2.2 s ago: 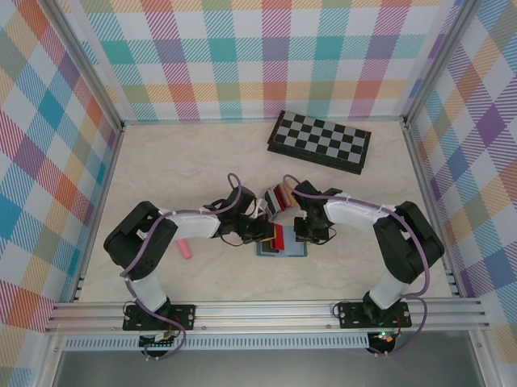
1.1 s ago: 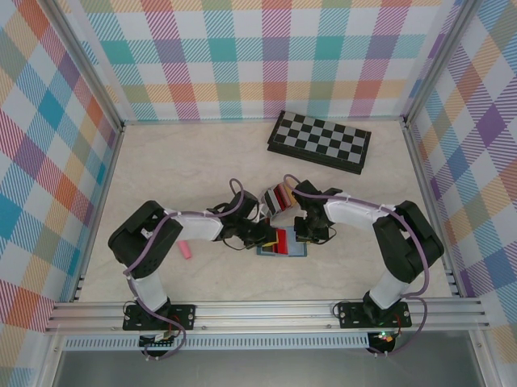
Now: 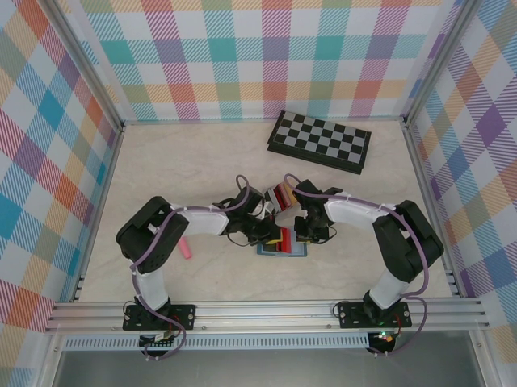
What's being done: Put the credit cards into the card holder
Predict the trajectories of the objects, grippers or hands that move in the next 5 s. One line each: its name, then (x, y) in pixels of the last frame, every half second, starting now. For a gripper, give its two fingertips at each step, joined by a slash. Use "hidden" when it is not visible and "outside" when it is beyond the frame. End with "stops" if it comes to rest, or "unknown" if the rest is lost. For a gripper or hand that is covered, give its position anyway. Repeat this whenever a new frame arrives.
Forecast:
robot's left gripper: (281, 240)/(281, 240) (281, 240)/(286, 239) (277, 241)/(279, 240) (285, 239)/(286, 239) (281, 240)/(288, 238) (254, 216)/(266, 212) (258, 207)/(268, 201) (260, 208)/(268, 204) stops
robot's right gripper: (301, 241)/(304, 241) (300, 241)/(305, 241) (300, 241)/(305, 241) (300, 241)/(304, 241) (300, 237)/(307, 238) (292, 192)/(304, 192) (290, 189)/(304, 187) (289, 189)/(304, 186) (290, 188)/(304, 184) (292, 186)/(299, 184) (293, 183)/(295, 182)

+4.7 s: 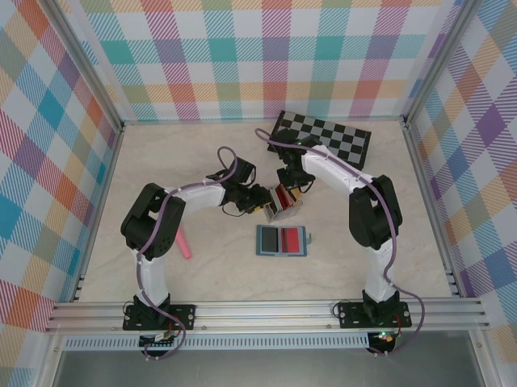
orange credit card: (292, 194) (292, 193) (292, 184) (287, 177) (281, 173) (282, 173) (282, 175) (276, 182) (267, 192) stops
orange card with black stripe: (294, 193) (292, 192) (293, 184) (287, 177) (281, 173) (282, 173) (286, 173) (296, 171) (298, 182) (294, 192) (293, 193)
robot's left gripper: (262, 207)/(269, 203) (262, 207)/(269, 203) (256, 205)/(268, 198) (267, 184)/(277, 171) (276, 172)/(278, 168) (278, 168)/(278, 168) (279, 170)/(279, 167) (270, 177)/(271, 177) (261, 188)/(261, 188) stops
robot's right gripper: (293, 185)/(297, 183) (292, 182)/(293, 181) (293, 176)/(293, 176) (287, 172)/(287, 172) (283, 170)/(284, 171) (281, 172)/(285, 176) (287, 169)/(290, 172) (298, 170)/(299, 170) (294, 181)/(296, 181) (291, 188)/(294, 187) (289, 183)/(297, 182)

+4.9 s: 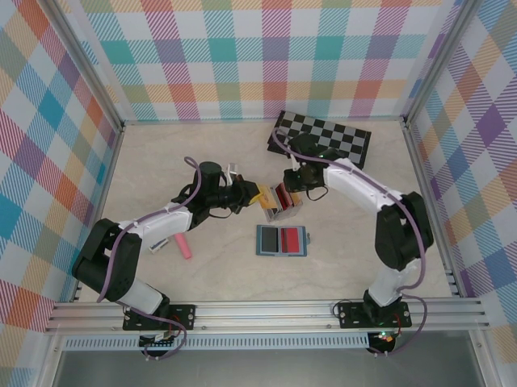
orange credit card: (265, 197) (274, 186) (278, 185) (287, 200) (302, 239) (303, 239) (300, 237) (294, 234) (291, 232) stops
robot's left gripper: (262, 192)/(262, 192) (270, 181)/(270, 181) (272, 177)/(272, 177) (252, 202)/(262, 193) (248, 234)/(262, 228) (252, 241)/(263, 238) (258, 242)/(262, 241) (258, 242)/(263, 241) (254, 237)/(264, 234) (255, 239)/(263, 236) (255, 241)/(263, 238)
robot's right gripper: (289, 185)/(297, 184) (283, 180)/(290, 184) (278, 181)/(279, 182) (292, 199)/(292, 199) (303, 232)/(303, 232) (305, 234)/(305, 234) (302, 233)/(302, 233) (295, 226)/(296, 227) (292, 228)/(293, 228) stops

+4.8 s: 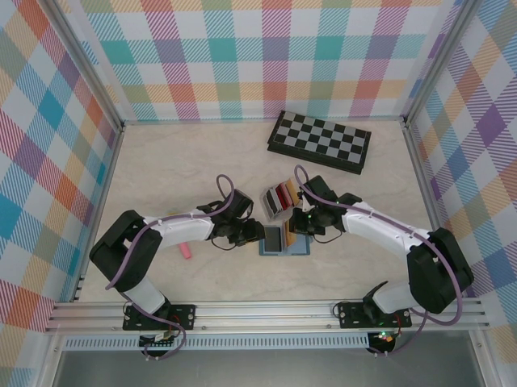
red credit card: (284, 237) (279, 238) (274, 240) (273, 240) (272, 240) (271, 239) (271, 239) (271, 239) hidden hidden hidden
orange credit card: (290, 232) (293, 227) (296, 222) (289, 235) (283, 237) (279, 237) (277, 237) (275, 239) (273, 240) stops
robot's right gripper: (291, 229)/(292, 229) (289, 230)/(290, 230) (303, 218)/(304, 218) (289, 234)/(290, 234) (283, 234)/(284, 234) (281, 234)/(282, 235) (280, 235)/(280, 235) (275, 236)/(277, 237) (280, 240)/(284, 241) (276, 241)/(279, 242) (279, 239)/(284, 240)

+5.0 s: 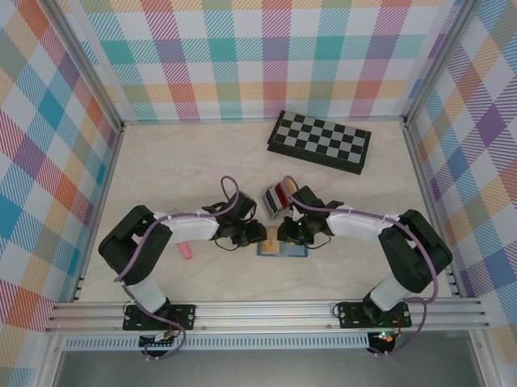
black credit card: (271, 202) (271, 202) (271, 203) (272, 203) (273, 204) (276, 203) (278, 202) (278, 202) (279, 202) stops
robot's left gripper: (259, 241)/(265, 239) (260, 241)/(265, 239) (248, 234)/(259, 230) (224, 233)/(237, 226) (222, 233)/(235, 226) (222, 234)/(235, 227) (223, 236)/(236, 228) stops
robot's right gripper: (279, 239)/(284, 240) (295, 240)/(301, 241) (278, 201)/(288, 200) (269, 200)/(278, 196) (270, 201)/(279, 197) (276, 198)/(283, 194) (278, 196)/(283, 193) (277, 194)/(284, 190) (277, 198)/(286, 193) (280, 197)/(287, 193) (283, 195)/(289, 191)

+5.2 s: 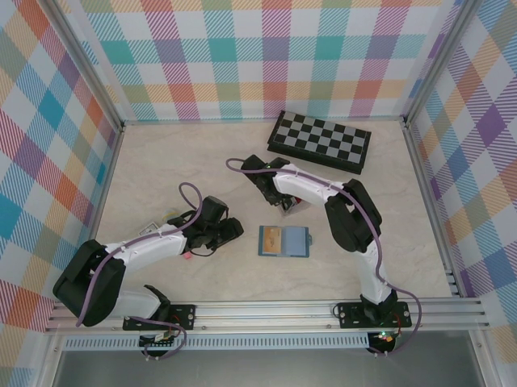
black credit card: (284, 200) (284, 199) (286, 198) (287, 198) (284, 199) (279, 202) (277, 203) (279, 203) (277, 201) (274, 197) (273, 194)
robot's left gripper: (225, 238)/(238, 231) (225, 240)/(238, 232) (226, 238)/(240, 231) (227, 238)/(240, 231) (227, 238)/(240, 230) (228, 236)/(241, 229) (228, 235)/(241, 228) (228, 235)/(241, 228) (228, 235)/(241, 228) (228, 235)/(241, 228) (232, 229)/(246, 221)
robot's right gripper: (285, 194)/(290, 191) (286, 195)/(294, 191) (289, 191)/(295, 187) (287, 193)/(296, 188) (282, 196)/(290, 192) (274, 198)/(283, 195) (273, 202)/(283, 197) (276, 201)/(286, 196) (282, 196)/(287, 193) (283, 192)/(284, 192) (287, 188)/(288, 188)

